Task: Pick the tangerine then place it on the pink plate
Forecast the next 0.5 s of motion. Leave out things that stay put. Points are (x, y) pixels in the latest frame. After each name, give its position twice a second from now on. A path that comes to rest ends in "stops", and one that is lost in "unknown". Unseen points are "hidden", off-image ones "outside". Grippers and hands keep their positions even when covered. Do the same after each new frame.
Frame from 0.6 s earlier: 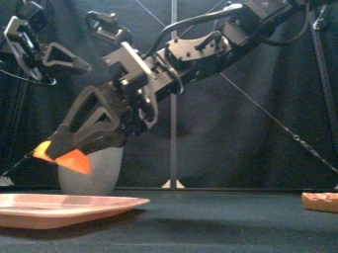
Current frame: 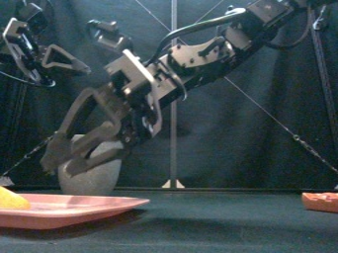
robot's right gripper: (87, 143) (161, 93)

